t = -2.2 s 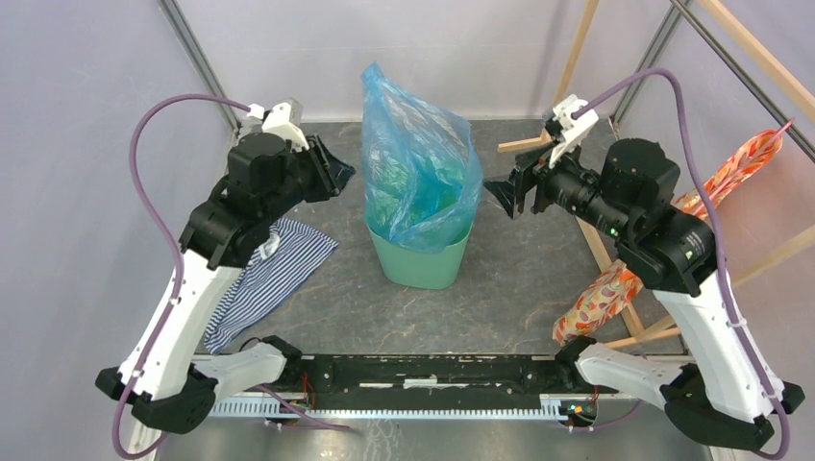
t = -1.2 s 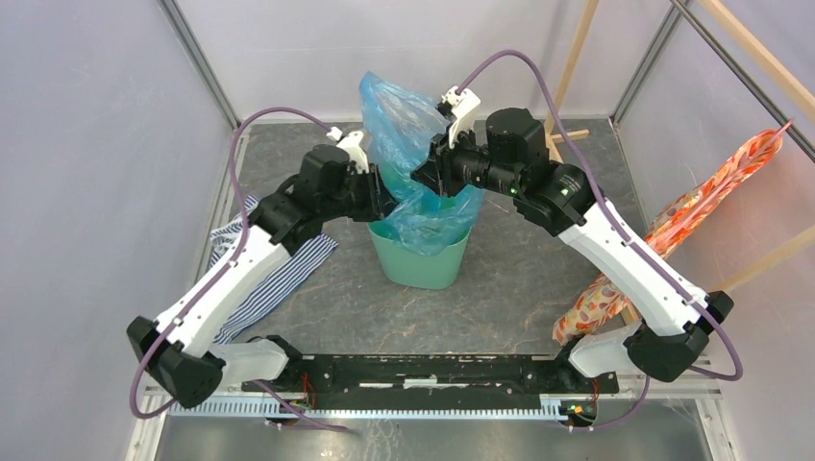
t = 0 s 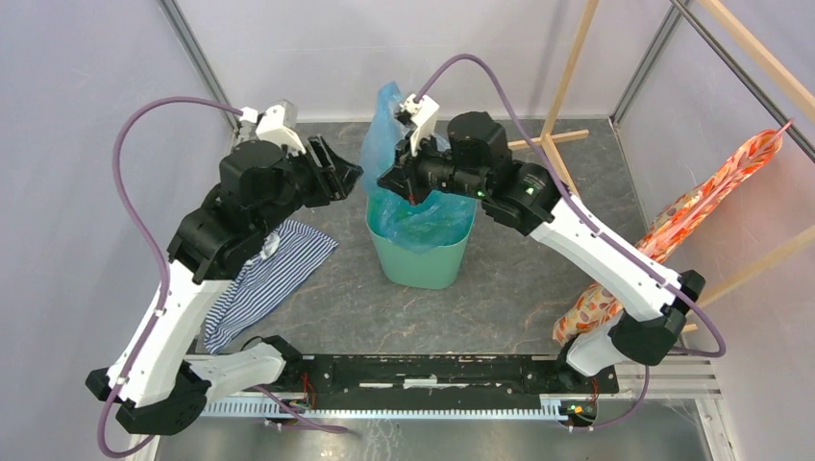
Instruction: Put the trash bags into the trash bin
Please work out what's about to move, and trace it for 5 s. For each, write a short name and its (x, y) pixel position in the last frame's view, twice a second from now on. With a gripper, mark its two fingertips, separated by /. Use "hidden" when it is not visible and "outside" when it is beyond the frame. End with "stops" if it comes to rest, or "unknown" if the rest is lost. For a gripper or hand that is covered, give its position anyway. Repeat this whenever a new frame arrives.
blue plastic trash bag: (414, 178) (406, 179) (404, 178) (410, 174) (413, 171) (410, 172) (404, 179) (403, 199) (406, 209) (408, 212) (411, 214)
robot's left gripper: (338, 172)/(360, 167) (337, 161)/(363, 154) (348, 174)/(351, 174) (361, 164)/(361, 164) (364, 147)/(364, 147) (355, 174)/(355, 174) (352, 178)/(352, 178) (348, 201)/(348, 201) (351, 213)/(351, 213) (353, 210)/(353, 210) (356, 208)/(356, 208)
robot's right gripper: (378, 181)/(378, 181) (348, 214)/(350, 211) (357, 230)/(377, 200) (391, 247)/(404, 219) (420, 204)/(420, 204) (412, 226)/(425, 206) (418, 235)/(418, 235) (435, 271)/(435, 271) (440, 279)/(451, 261) (447, 238)/(479, 205) (398, 184)/(427, 152)

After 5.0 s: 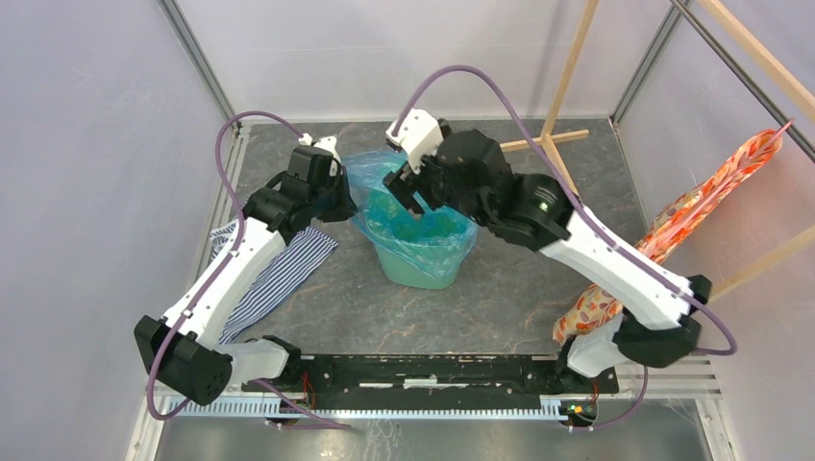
green trash bin: (422, 223) (422, 223) (422, 223) (422, 223) (422, 223) (422, 223) (422, 223) (422, 223) (419, 222) (410, 217) (406, 214)
robot's left gripper: (356, 208)/(356, 208) (359, 206)/(359, 206) (361, 205)/(361, 205) (361, 205)/(361, 205) (365, 204)/(365, 204) (369, 204)/(369, 204) (365, 215)/(365, 215) (364, 218)/(364, 218) (364, 225)/(364, 225) stops
robot's right gripper: (400, 186)/(429, 155) (401, 162)/(417, 144) (406, 158)/(420, 144) (409, 153)/(411, 151) (443, 138)/(443, 138) (471, 148)/(471, 148) (487, 143)/(488, 142) (497, 172)/(500, 171) (485, 200)/(488, 199) (453, 199)/(455, 199) (455, 192)/(470, 188)

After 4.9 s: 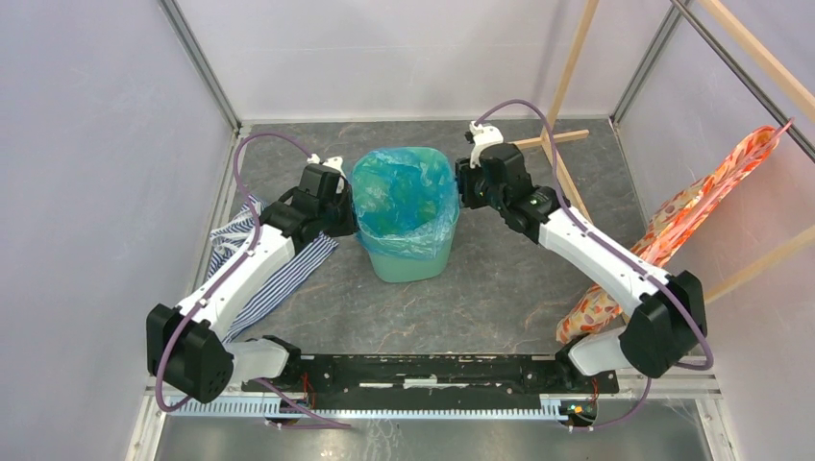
robot's right gripper: (452, 191)/(465, 188) (468, 193)/(489, 187) (468, 183)/(486, 178) (454, 198)/(467, 194) (457, 198)/(458, 198) (474, 203)/(474, 203) (480, 225)/(480, 225) (481, 238)/(481, 238) (489, 229)/(507, 227) (475, 228)/(489, 229) (474, 222)/(483, 224)

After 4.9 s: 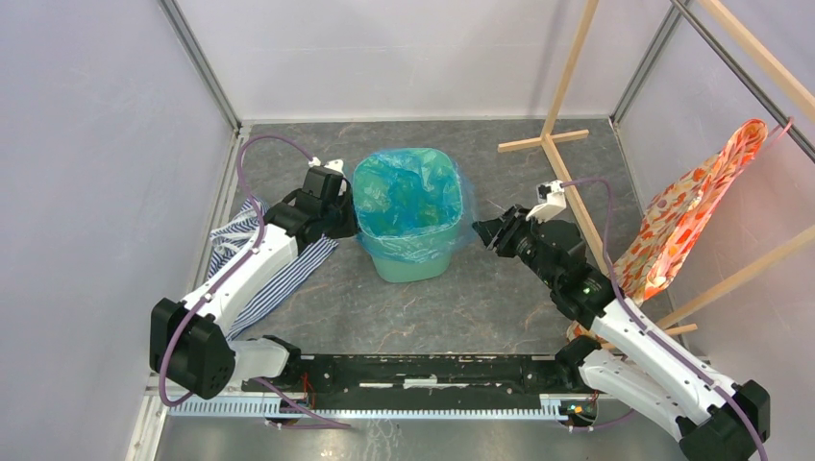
robot's left gripper: (359, 227)/(359, 227) (360, 226)/(360, 226) (358, 225)/(358, 225) (356, 230)/(356, 230) (357, 242)/(357, 242) (359, 250)/(359, 250) (360, 253)/(360, 253) (360, 255)/(360, 255) (346, 261)/(359, 256) (334, 255)/(354, 248) (330, 238)/(350, 232)
robot's right gripper: (474, 223)/(483, 225) (475, 223)/(477, 224) (481, 231)/(481, 231) (484, 244)/(484, 244) (485, 257)/(485, 257) (490, 262)/(490, 262) (489, 261)/(489, 261) (492, 257)/(492, 257) (487, 250)/(500, 247) (485, 200)/(509, 196) (427, 158)/(452, 148)

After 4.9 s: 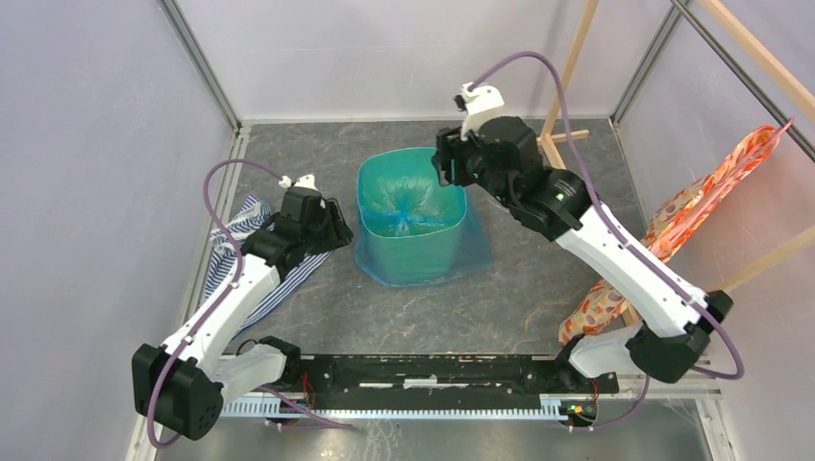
robot's left gripper: (330, 240)/(350, 234) (332, 236)/(352, 231) (333, 237)/(353, 232) (338, 235)/(355, 231) (352, 248)/(358, 246) stops
robot's right gripper: (435, 157)/(461, 149) (397, 189)/(419, 175) (396, 210)/(417, 195) (406, 227)/(426, 212) (408, 231)/(426, 215) (409, 234)/(426, 218) (412, 238)/(429, 221) (413, 238)/(430, 221) (415, 241)/(431, 224) stops

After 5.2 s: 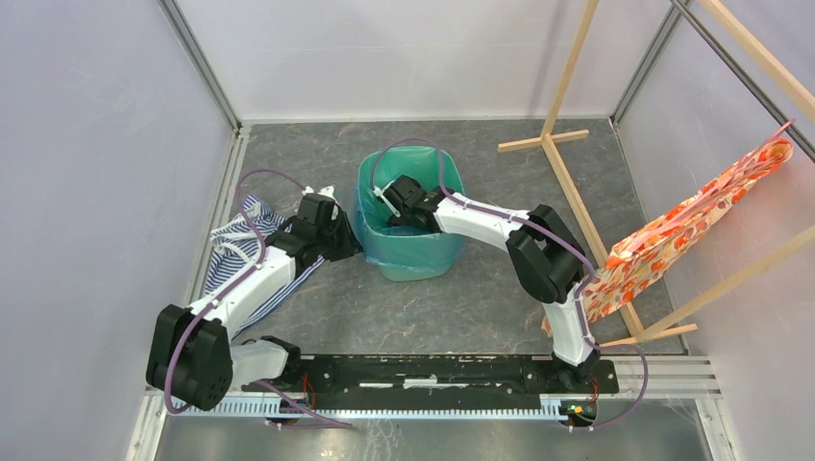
robot's left gripper: (357, 250)/(361, 249) (356, 249)/(362, 248) (355, 249)/(361, 248) (356, 247)/(361, 245) (356, 247)/(361, 246) (354, 248)/(361, 246) (339, 242)/(353, 237) (330, 230)/(347, 225) (324, 192)/(351, 187) (333, 181)/(365, 179) (327, 184)/(360, 181)
robot's right gripper: (417, 245)/(434, 227) (416, 245)/(433, 227) (417, 243)/(435, 225) (418, 242)/(436, 224) (417, 234)/(438, 214) (412, 224)/(435, 203) (408, 210)/(435, 188) (399, 202)/(429, 178) (407, 177)/(442, 153) (440, 187)/(477, 167) (455, 185)/(495, 167)

